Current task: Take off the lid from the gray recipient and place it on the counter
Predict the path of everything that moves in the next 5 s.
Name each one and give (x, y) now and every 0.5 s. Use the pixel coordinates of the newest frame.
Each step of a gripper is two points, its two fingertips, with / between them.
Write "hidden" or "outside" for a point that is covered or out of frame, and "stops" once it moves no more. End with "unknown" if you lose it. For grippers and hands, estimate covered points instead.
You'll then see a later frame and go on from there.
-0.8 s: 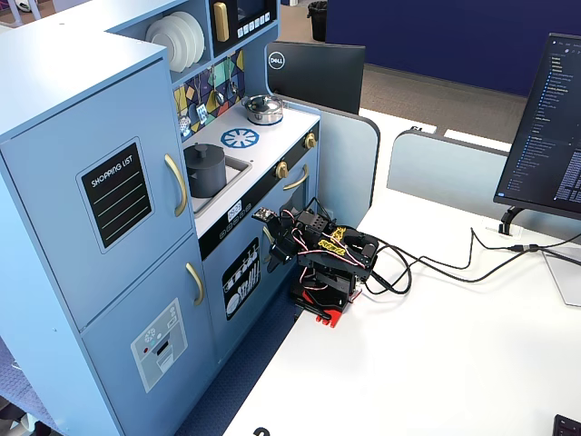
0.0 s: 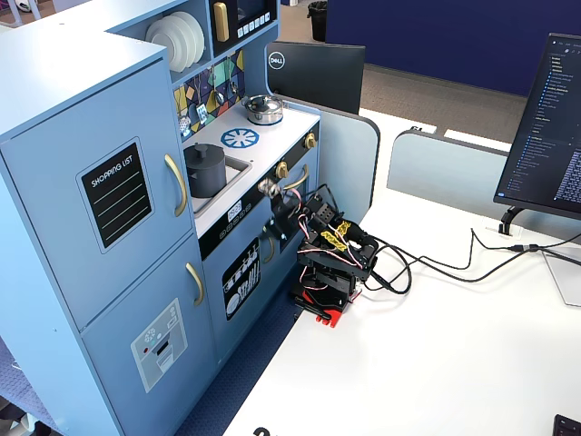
gray pot lid: (203, 155) (203, 155) (203, 155) (203, 155) (203, 155) (203, 155) (222, 141) (240, 127) (252, 130) (260, 145) (259, 149)
black robot gripper: (263, 233)/(266, 230) (236, 176)/(243, 169) (218, 162)/(229, 153) (202, 159)/(218, 147) (192, 156)/(205, 145) (192, 154)/(197, 150) (214, 139)/(219, 136) (235, 124)/(240, 121) (247, 127)/(252, 125) (253, 143)/(259, 140) (252, 146)/(258, 143)

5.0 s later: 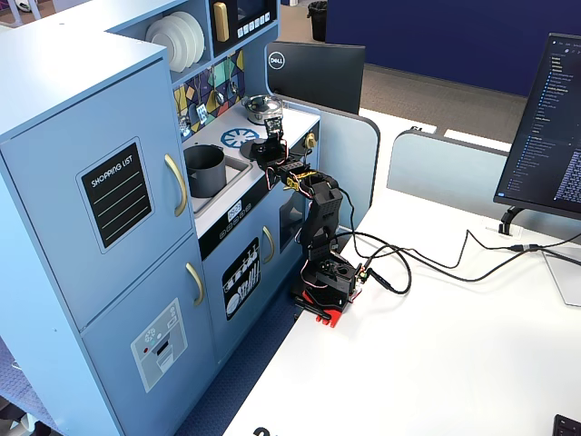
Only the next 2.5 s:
black robot gripper: (252, 146)/(258, 143) (241, 146)/(259, 142) (242, 136)/(266, 132) (249, 192)/(261, 189) (256, 242)/(259, 240) (261, 262)/(263, 260)

